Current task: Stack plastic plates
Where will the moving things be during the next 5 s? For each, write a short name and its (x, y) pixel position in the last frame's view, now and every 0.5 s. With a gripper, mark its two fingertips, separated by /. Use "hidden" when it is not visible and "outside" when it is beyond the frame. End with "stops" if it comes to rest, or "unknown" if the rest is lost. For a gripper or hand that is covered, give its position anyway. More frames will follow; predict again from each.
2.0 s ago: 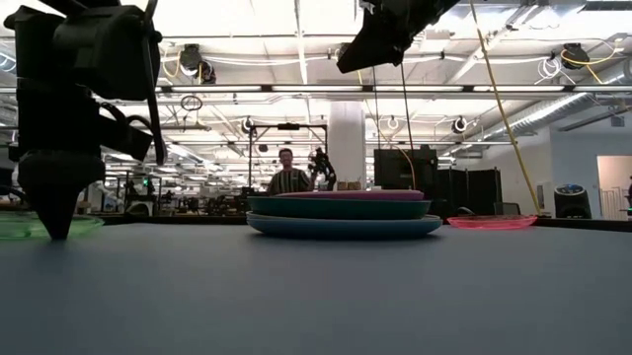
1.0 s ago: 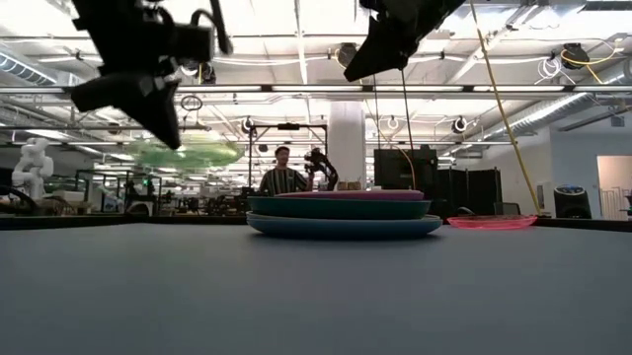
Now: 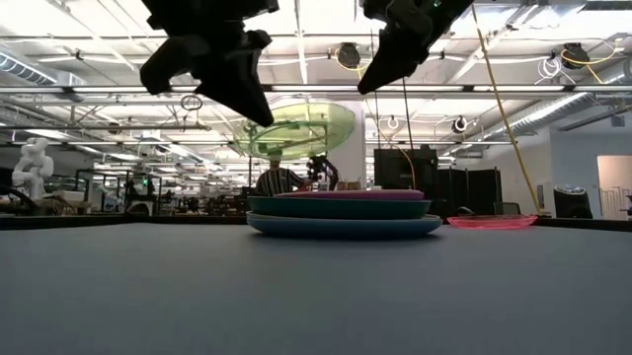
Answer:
translucent green plastic plate: (294, 131) (313, 135) (323, 156) (323, 165) (328, 181) hidden hidden hidden hidden hidden hidden
robot's left gripper: (270, 123)/(270, 123) (286, 117)/(286, 117) (295, 146)/(295, 146) (299, 145)/(297, 146) (301, 144)/(297, 146) (300, 148)/(297, 150) (285, 157)/(280, 159) (285, 157)/(281, 159) (293, 151)/(291, 153) (295, 149)/(288, 153) (258, 117)/(249, 121)
robot's right gripper: (362, 85)/(363, 88) (362, 85)/(363, 88) (363, 86)/(363, 88) (363, 86)/(364, 88) (363, 86)/(364, 88) (363, 86)/(364, 88) (363, 86)/(364, 88) (363, 86)/(364, 89) (364, 88)/(365, 90) (367, 90)/(368, 92) (370, 103)/(371, 105)

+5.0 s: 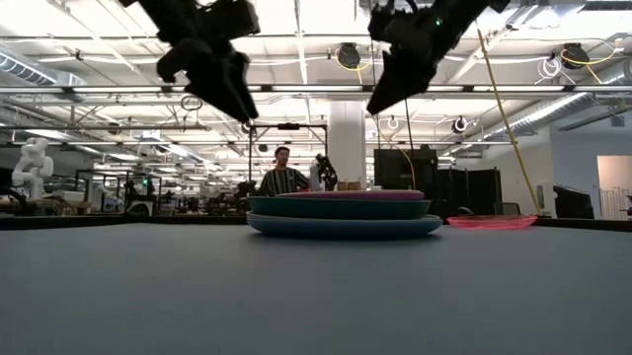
translucent pink plastic plate: (492, 222) (492, 222) (491, 222) (488, 221) (485, 221) (434, 201) (371, 175) (337, 173) (343, 194) stops
robot's left gripper: (258, 117)/(249, 121) (232, 106)/(227, 108) (219, 118)/(215, 121) (218, 119)/(213, 122) (217, 120)/(213, 122) (217, 119)/(215, 121) (217, 119)/(215, 120) (217, 120)/(216, 120) (215, 120)/(215, 119) (188, 132)/(178, 130) (164, 100)/(152, 91)
robot's right gripper: (370, 103)/(371, 105) (414, 144)/(420, 144) (449, 184)/(453, 183) (453, 222)/(465, 219) (455, 222)/(458, 221) (408, 161)/(408, 161) (358, 129)/(358, 130) (345, 119)/(346, 120) (339, 128)/(341, 130) (314, 158)/(316, 156) (375, 117)/(375, 117)

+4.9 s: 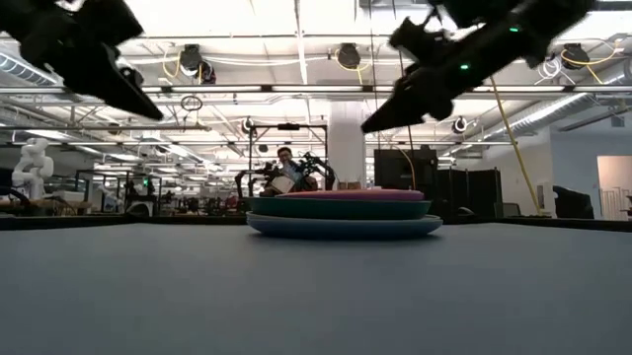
robot's left gripper: (162, 119)/(150, 112) (159, 89)/(146, 79) (161, 107)/(153, 98) (161, 82)/(145, 69) (167, 115)/(157, 105) (167, 135)/(163, 128) stops
robot's right gripper: (361, 127)/(361, 127) (427, 91)/(426, 91) (463, 104)/(463, 105) (464, 99)/(464, 101) (469, 107)/(468, 108) stops

